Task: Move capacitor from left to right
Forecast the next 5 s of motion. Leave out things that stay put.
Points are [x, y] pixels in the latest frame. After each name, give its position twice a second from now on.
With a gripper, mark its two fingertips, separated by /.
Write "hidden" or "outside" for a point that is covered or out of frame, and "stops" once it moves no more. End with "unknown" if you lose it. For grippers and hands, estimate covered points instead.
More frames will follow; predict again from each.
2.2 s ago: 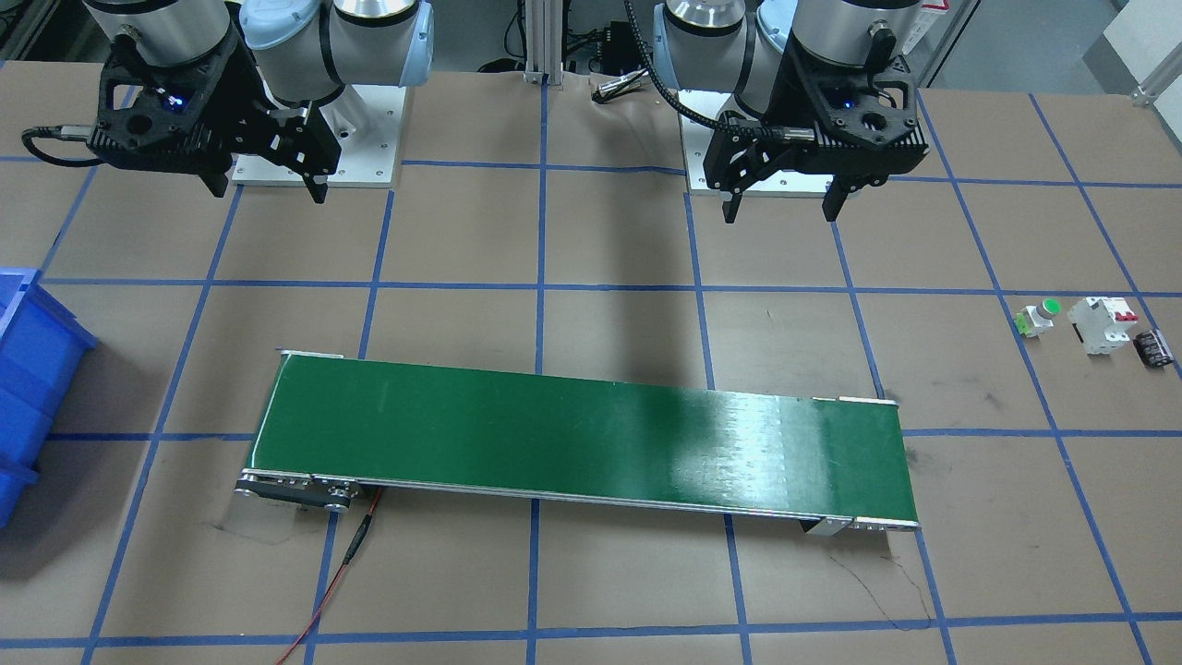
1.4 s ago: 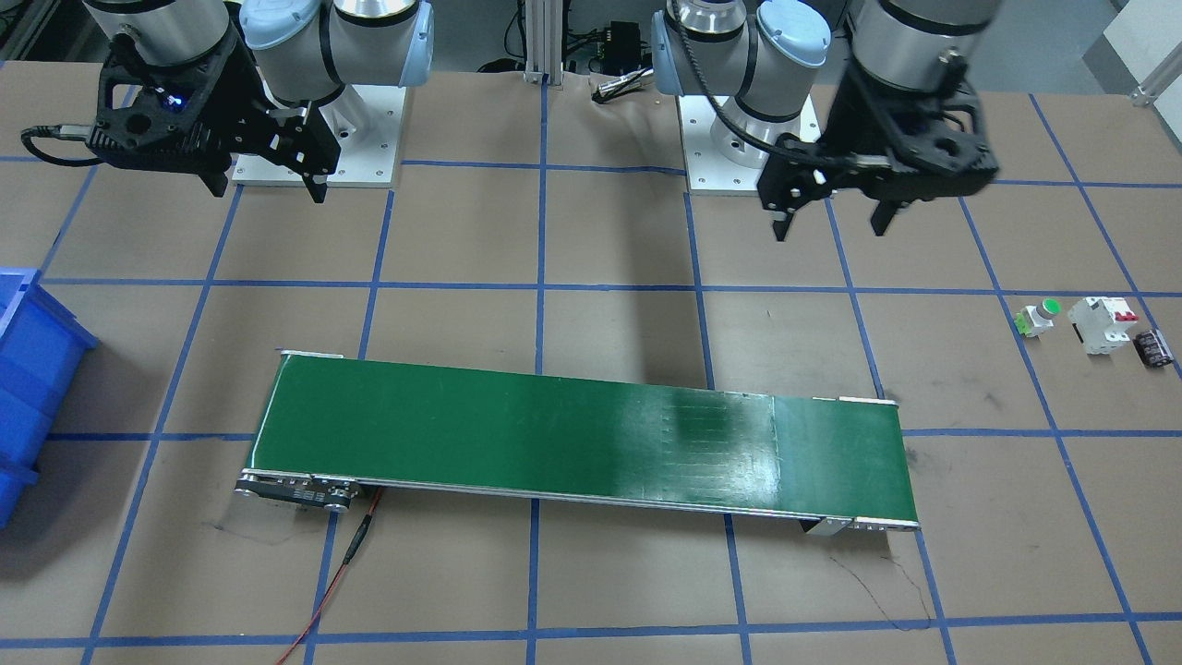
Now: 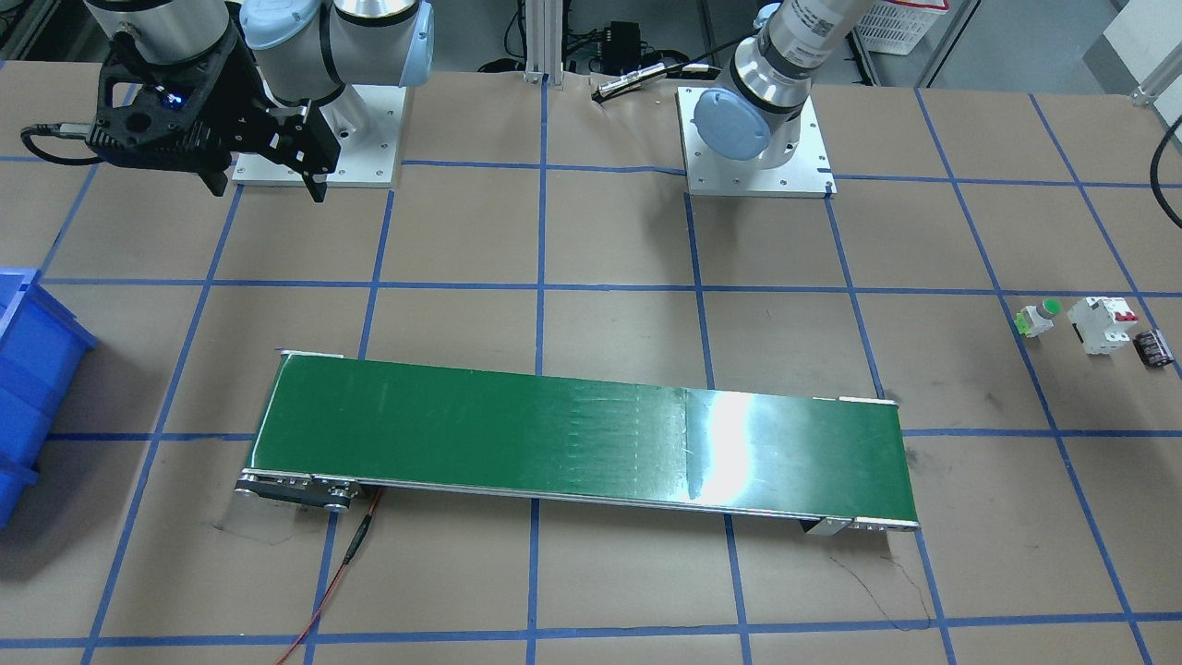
robot's left gripper: outside outside/[1180, 321] outside/[1166, 339] outside/[1153, 349] outside/[1143, 354] outside/[1143, 356] outside/[1135, 358] [1174, 358]/[1132, 359] [1160, 359]/[1142, 359] outside outside

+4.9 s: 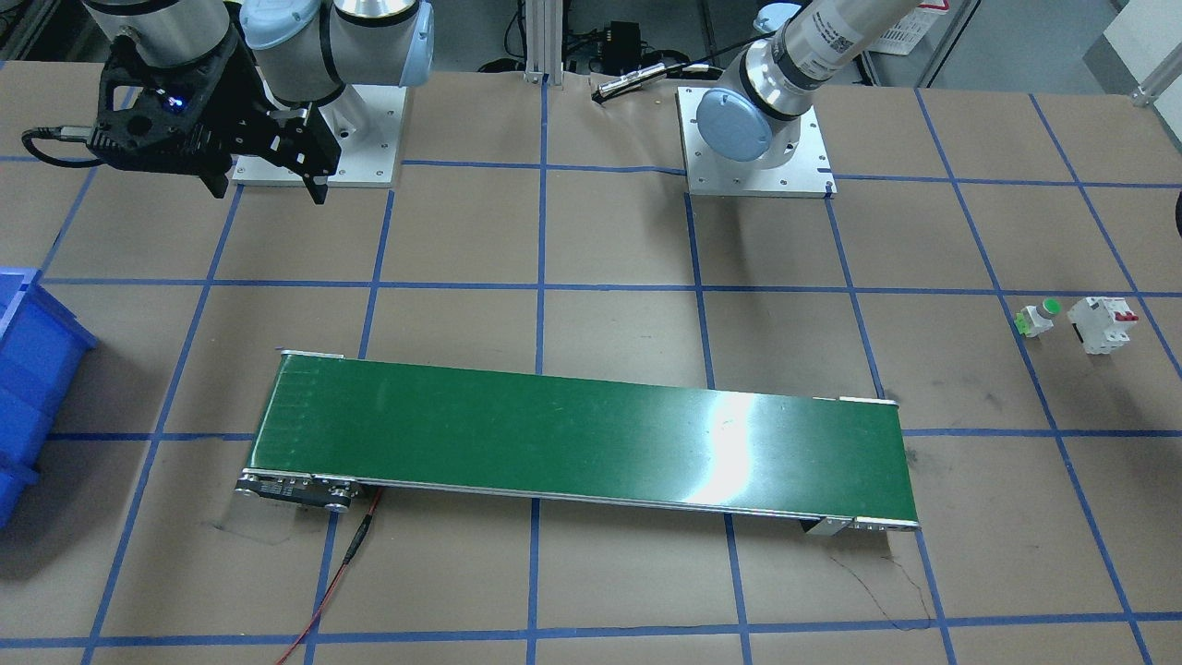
dark cylindrical capacitor: hidden [1079, 412] [1024, 421] [951, 435] [885, 448] [858, 452] [837, 454] [804, 452] [771, 450] [738, 448] [704, 444]
robot's left gripper: outside [1148, 392]/[1120, 394] [1034, 435]/[1003, 433] [915, 431]/[888, 428] [887, 461]/[861, 458] [875, 464]/[849, 463] [856, 463]/[827, 464] [836, 449]/[764, 451] [825, 352]/[746, 356] [810, 251]/[722, 256] [830, 228]/[741, 243]
robot's right gripper: [320, 198]/[227, 191] [319, 197]/[227, 191] [317, 196]/[223, 189] [313, 198]/[219, 191] [297, 204]/[202, 194] [292, 233]/[200, 215] [296, 257]/[202, 251] [329, 323]/[246, 322] [344, 389]/[271, 392] [349, 416]/[283, 424] [347, 418]/[282, 425]

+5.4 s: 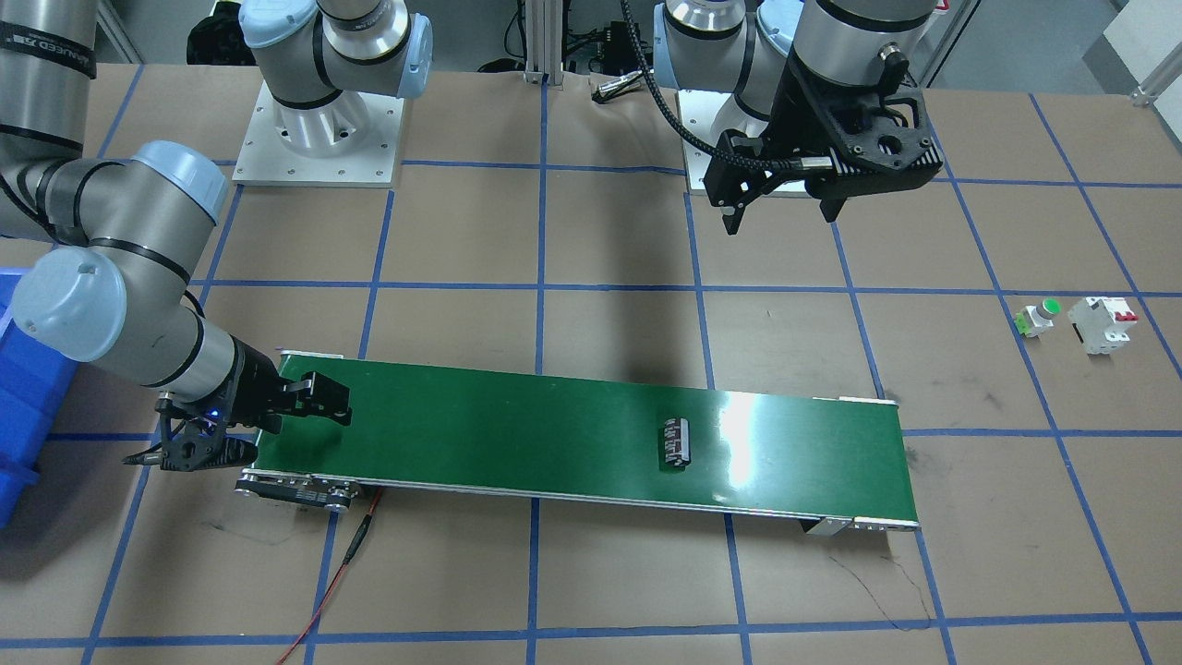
dark cylindrical capacitor: [676, 441] [643, 439] [610, 437] [577, 434] [544, 431] [510, 428] [473, 426] [436, 423] [403, 419] [372, 416] [341, 414]
robot's right gripper: [347, 417]/[282, 425] [347, 417]/[282, 424] [348, 418]/[283, 425] [348, 417]/[283, 425] [349, 417]/[284, 425] [350, 417]/[285, 425] [350, 418]/[285, 425] [352, 418]/[288, 426] [356, 421]/[292, 424] [369, 418]/[306, 418] [366, 416]/[318, 415]

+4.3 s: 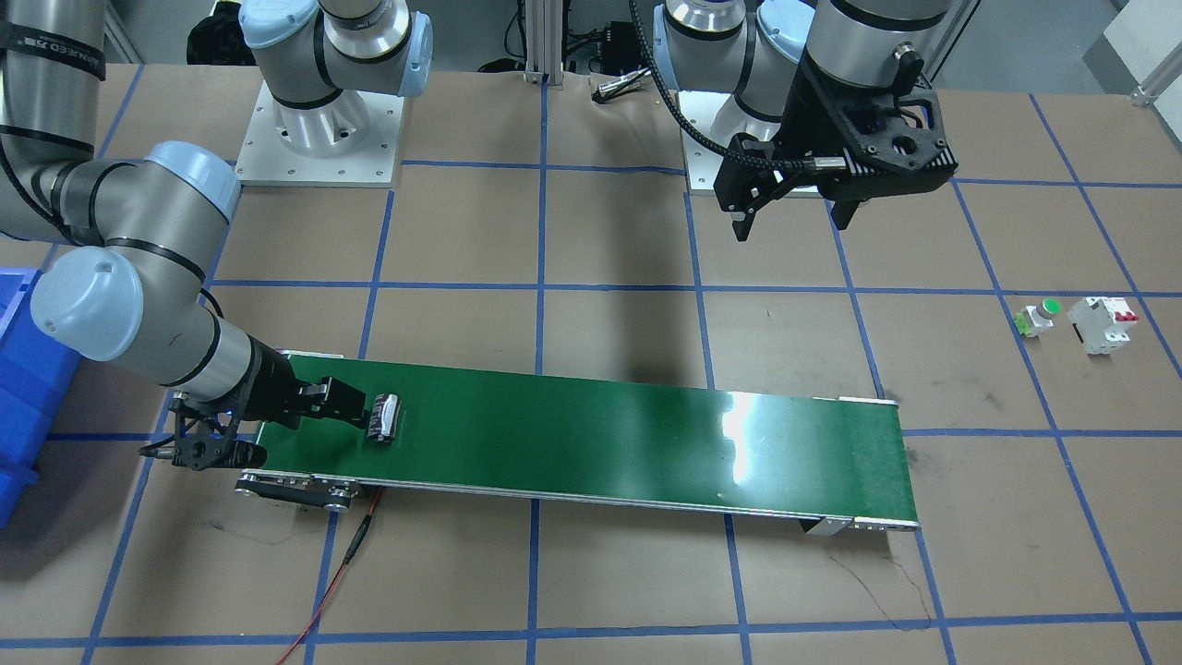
dark cylindrical capacitor: [384, 417] [353, 415] [322, 412] hidden hidden hidden hidden hidden hidden hidden hidden
robot's right gripper: [364, 420]/[301, 420] [375, 416]/[316, 415] [344, 416]/[314, 415] [231, 418]/[201, 420] outside outside outside outside [89, 272]/outside [291, 249]/[189, 261] [352, 239]/[253, 246]

